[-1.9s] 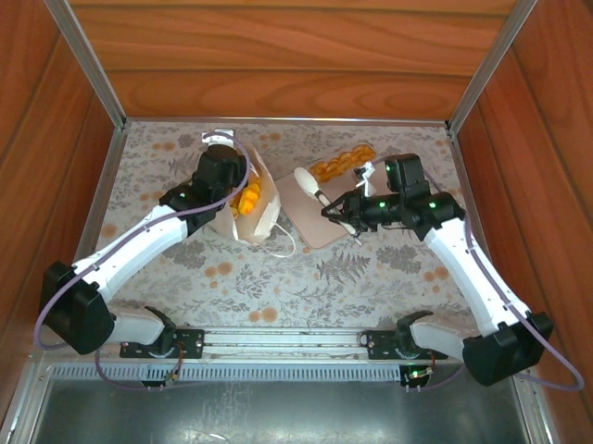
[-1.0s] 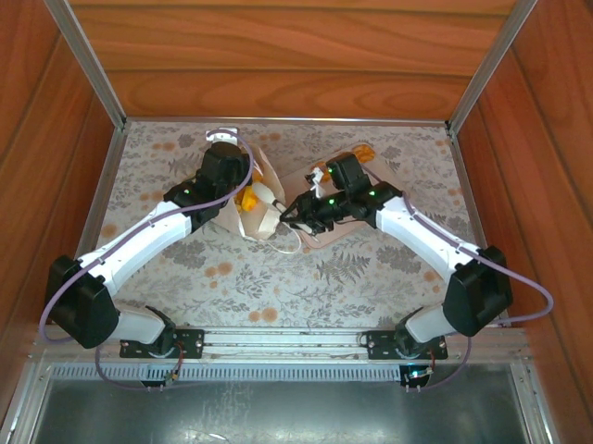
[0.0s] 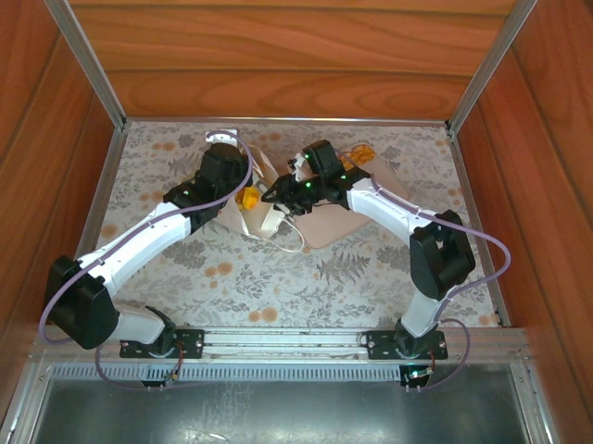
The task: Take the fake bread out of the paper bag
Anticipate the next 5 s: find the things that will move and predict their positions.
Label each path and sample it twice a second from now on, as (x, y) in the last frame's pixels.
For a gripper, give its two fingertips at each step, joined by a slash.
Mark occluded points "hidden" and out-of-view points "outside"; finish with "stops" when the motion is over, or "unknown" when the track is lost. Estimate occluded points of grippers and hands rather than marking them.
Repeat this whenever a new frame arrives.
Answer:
white-tipped tongs: (267, 193) (268, 194) (273, 198) (292, 215) (306, 222) (325, 205) (368, 201) (388, 192) (395, 191) (394, 194) (398, 189)
oval bread loaf: hidden hidden (238, 190) (252, 201) (263, 205) (279, 182) (332, 171) (355, 169) (361, 172) (359, 180) (362, 179)
robot's right gripper: (262, 200)/(273, 208) (262, 198)/(270, 204) (267, 205)/(275, 209) (288, 227)/(296, 229) (305, 236)/(312, 238) (322, 220)/(329, 222) (361, 211)/(369, 215) (380, 199)/(386, 206) (389, 195)/(392, 203) (389, 198)/(393, 206) (392, 193)/(399, 204)

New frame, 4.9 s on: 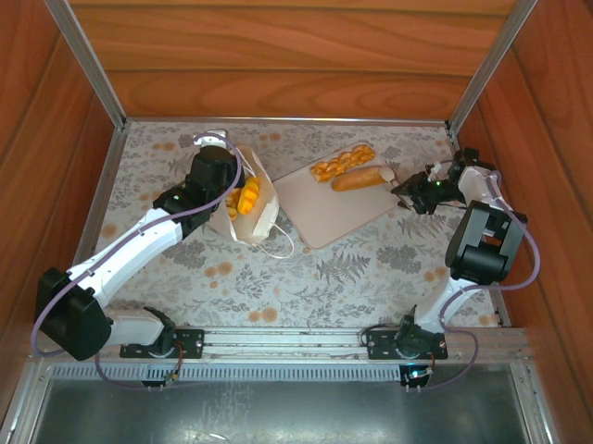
white-tipped tongs: (397, 189) (398, 191) (406, 190) (404, 210) (399, 199) (393, 195) (383, 206) (371, 208) (371, 209) (347, 211) (313, 210)
robot's right gripper: (392, 192)/(398, 203) (393, 194)/(401, 206) (398, 193)/(404, 203) (393, 212)/(398, 220) (386, 201)/(391, 207) (382, 198)/(386, 205) (373, 210)/(378, 216) (360, 212)/(365, 218) (359, 213)/(363, 218) (342, 219)/(348, 224) (289, 229)/(298, 230)

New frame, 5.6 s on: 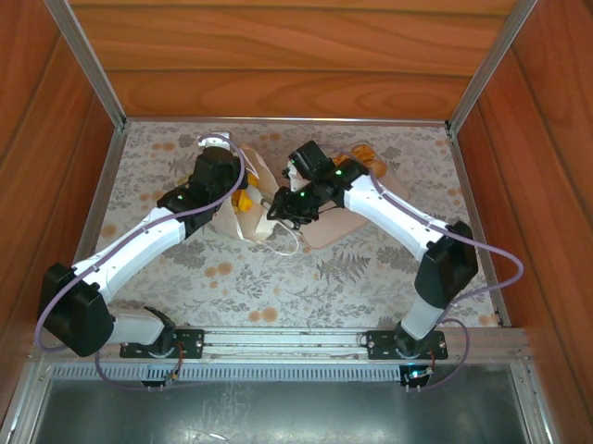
white-tipped tongs: (271, 210) (266, 209) (263, 208) (266, 209) (278, 213) (318, 220) (368, 216) (386, 210) (383, 205) (380, 200) (381, 199)
yellow striped croissant: (247, 193) (248, 193) (248, 192) (246, 191) (252, 192) (295, 193) (356, 191) (380, 195) stops
robot's right gripper: (268, 218)/(281, 221) (261, 216)/(275, 220) (258, 215)/(272, 218) (261, 214)/(270, 216) (273, 224)/(281, 225) (311, 234)/(320, 235) (371, 226)/(380, 229) (379, 217)/(389, 219) (378, 213)/(389, 216) (371, 213)/(387, 217) (371, 206)/(386, 211)

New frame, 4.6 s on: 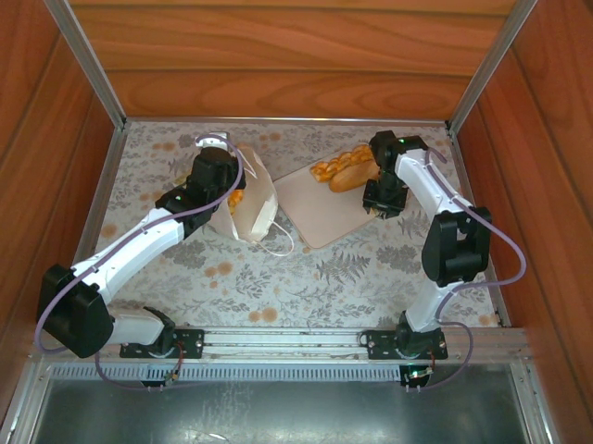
white-tipped tongs: (380, 199) (382, 199) (375, 206) (382, 206) (390, 205) (395, 203) (400, 199) (414, 191) (410, 194) (410, 193) (396, 195)
yellow striped croissant: (376, 196) (377, 196) hidden (378, 195) (385, 192) stops
robot's right gripper: (370, 212)/(386, 217) (370, 206)/(383, 210) (358, 221)/(369, 225) (368, 221)/(378, 225) (380, 221)/(390, 225) (385, 219)/(394, 223) (385, 210)/(395, 215) (406, 199)/(414, 204) (401, 200)/(409, 205) (400, 200)/(408, 205) (390, 195)/(398, 200)

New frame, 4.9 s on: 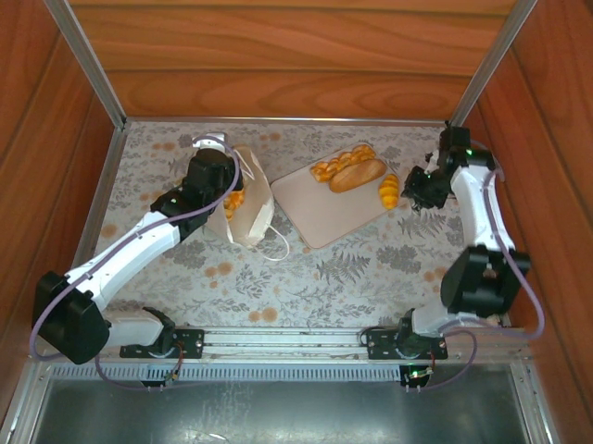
white-tipped tongs: (413, 191) (328, 211) (298, 214) (269, 216) (253, 216) (249, 212) (255, 207) (262, 209) (270, 212) (307, 211) (344, 210)
round golden bun: hidden hidden hidden hidden hidden hidden (241, 191) (244, 188) (247, 188) (289, 191) (330, 195)
robot's left gripper: (229, 158)/(229, 158) (230, 159)/(230, 159) (231, 160)/(231, 160) (233, 161)/(233, 161) (233, 163)/(233, 163) (235, 166)/(235, 166) (237, 167)/(237, 167) (236, 166)/(236, 166) stops
robot's right gripper: (401, 195)/(409, 200) (325, 224)/(334, 226) (266, 232)/(278, 232) (251, 225)/(265, 226) (245, 222)/(259, 224) (242, 220)/(257, 222) (247, 219)/(255, 220) (256, 218)/(264, 218) (268, 223)/(275, 223) (296, 236)/(304, 235) (352, 224)/(361, 225)

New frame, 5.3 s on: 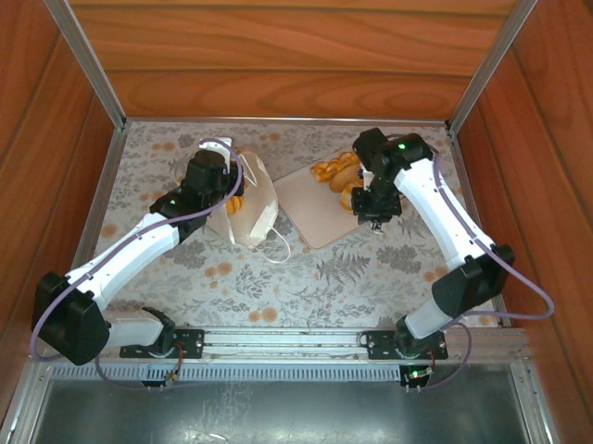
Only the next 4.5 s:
white-tipped tongs: (367, 209) (364, 203) (363, 200) (365, 200) (367, 201) (362, 205) (351, 210) (355, 210) (362, 209) (364, 207)
robot's right gripper: (361, 222)/(370, 223) (366, 218)/(376, 217) (366, 214)/(375, 212) (366, 214)/(377, 211) (368, 217)/(383, 214) (365, 213)/(378, 211) (343, 225)/(352, 225) (349, 224)/(358, 225) (356, 223)/(365, 224) (356, 220)/(366, 222)

